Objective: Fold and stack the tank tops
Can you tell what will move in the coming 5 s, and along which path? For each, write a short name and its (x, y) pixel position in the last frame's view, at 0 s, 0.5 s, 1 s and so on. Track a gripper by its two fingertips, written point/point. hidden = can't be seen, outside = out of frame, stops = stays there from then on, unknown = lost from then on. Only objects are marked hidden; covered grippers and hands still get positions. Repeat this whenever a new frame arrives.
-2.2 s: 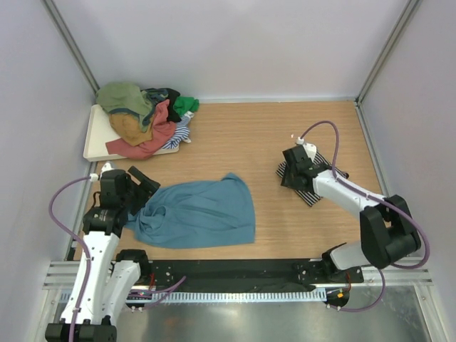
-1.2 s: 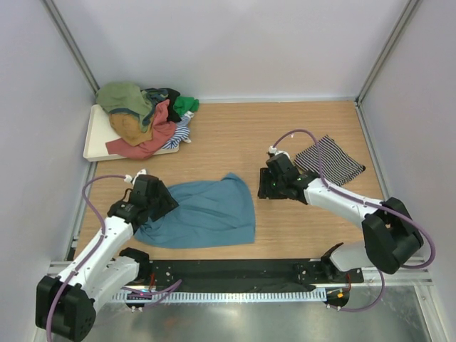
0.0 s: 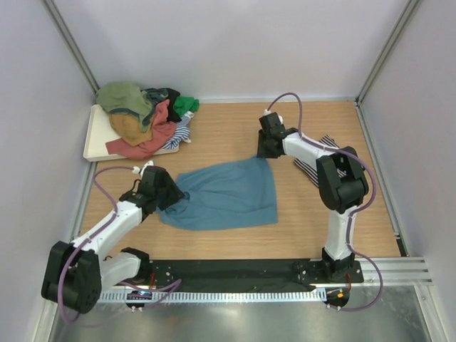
blue tank top: (222, 195) (223, 194) (223, 194) (223, 194) (222, 193) (222, 193) (222, 193) (222, 194) (222, 194) (222, 188) (222, 180)
robot's left gripper: (174, 200)/(183, 194) (186, 195)/(193, 191) (192, 199)/(197, 197) (195, 198)/(195, 198) (191, 192)/(191, 192) (188, 195)/(188, 195) (188, 195)/(188, 195) (188, 198)/(188, 198) (188, 200)/(188, 200) (187, 184)/(188, 184) (193, 188)/(193, 188)
robot's right gripper: (258, 156)/(264, 157) (268, 179)/(275, 180) (273, 201)/(280, 201) (275, 201)/(276, 201) (270, 205)/(277, 206) (272, 205)/(272, 205) (269, 227)/(269, 227) (270, 220)/(277, 220) (267, 207)/(276, 208) (275, 178)/(275, 178) (278, 199)/(280, 199)

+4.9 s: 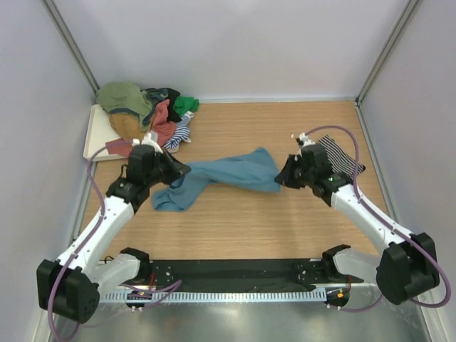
blue tank top: (219, 177) (230, 190) (230, 190) (230, 192) (230, 199) (229, 197) (223, 196) (218, 197) stops
robot's left gripper: (190, 169)/(190, 169) (191, 207)/(191, 207) (191, 208)/(191, 208) (191, 208)/(191, 208) (186, 201)/(186, 200) (184, 200)/(184, 200) (187, 180)/(188, 180) (181, 171)/(181, 170) (181, 176)/(181, 176) stops
robot's right gripper: (276, 180)/(277, 180) (277, 211)/(285, 213) (272, 207)/(281, 209) (270, 211)/(270, 211) (271, 235)/(271, 235) (270, 222)/(270, 222) (241, 218)/(241, 218) (241, 244)/(245, 241) (234, 242)/(240, 238) (219, 243)/(226, 239) (222, 243)/(223, 243)

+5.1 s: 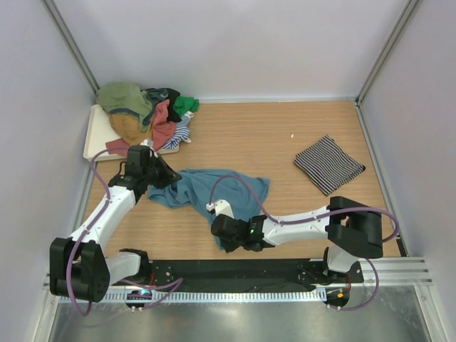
blue tank top: (215, 198) (212, 190) (216, 151) (208, 169) (218, 171) (230, 172) (238, 172) stops
robot's left gripper: (180, 177)/(180, 177) (180, 159)/(180, 159) (177, 113)/(178, 113) (149, 148)/(149, 148) (178, 138)/(178, 138) (203, 149)/(203, 149) (190, 142)/(206, 132) (165, 185)/(184, 172) (168, 209)/(180, 199) (174, 206)/(176, 204) (160, 204)/(167, 197)
robot's right gripper: (223, 243)/(223, 242) (255, 190)/(255, 190) (277, 122)/(277, 122) (293, 145)/(294, 145) (278, 135)/(278, 135) (280, 143)/(280, 143) (283, 138)/(294, 142) (300, 172)/(309, 176) (300, 197)/(306, 202) (300, 202)/(304, 205) (307, 201)/(307, 201)

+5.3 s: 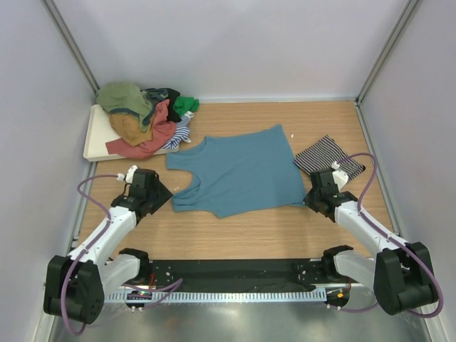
robot's left gripper: (161, 203)/(170, 194) (172, 201)/(172, 200) (164, 196)/(164, 196) (158, 194)/(162, 190) (166, 205)/(171, 200) (174, 213)/(181, 207) (178, 209)/(178, 209) (171, 213)/(177, 208) (182, 215)/(194, 210) (215, 221)/(225, 221) (227, 217)/(227, 217)

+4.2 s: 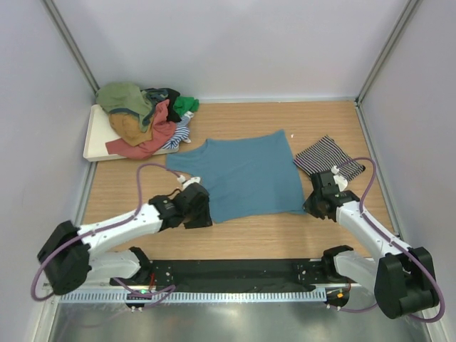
blue tank top: (239, 178) (239, 179) (239, 180) (238, 182) (237, 180) (236, 177) (234, 174) (234, 171) stops
robot's left gripper: (202, 223)/(211, 222) (222, 218)/(230, 217) (222, 224)/(222, 224) (215, 229)/(215, 229) (214, 222)/(214, 222) (214, 202)/(214, 201) (210, 188)/(210, 188) (209, 181)/(209, 181) (208, 173)/(212, 172) (189, 172)/(202, 168) (168, 202)/(180, 194)
robot's right gripper: (307, 209)/(307, 210) (306, 208)/(306, 208) (306, 208)/(306, 208) (305, 211)/(305, 211) (304, 195)/(304, 195) (300, 178)/(300, 178) (295, 166)/(295, 166) (293, 158)/(293, 158) (292, 157)/(293, 157) (293, 153)/(303, 159) (296, 174)/(303, 179)

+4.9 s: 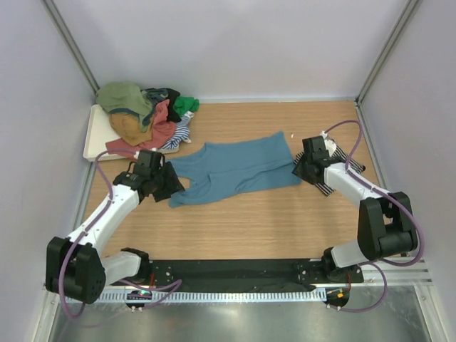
blue tank top: (234, 170) (234, 170) (234, 170) (234, 170) (236, 172) (236, 180) (237, 187) stops
robot's left gripper: (172, 195)/(184, 189) (166, 203)/(178, 194) (172, 200)/(176, 196) (169, 200)/(173, 196) (171, 200)/(171, 200) (163, 195)/(163, 195) (155, 204)/(162, 197) (155, 196)/(164, 187) (162, 193)/(172, 185) (172, 176)/(182, 169) (199, 155)/(211, 149)
robot's right gripper: (296, 173)/(304, 177) (294, 177)/(300, 181) (297, 179)/(297, 179) (297, 182)/(297, 182) (298, 186)/(298, 186) (302, 202)/(302, 202) (301, 213)/(303, 214) (299, 199)/(302, 200) (293, 197)/(296, 199) (290, 173)/(294, 175) (289, 155)/(295, 158)

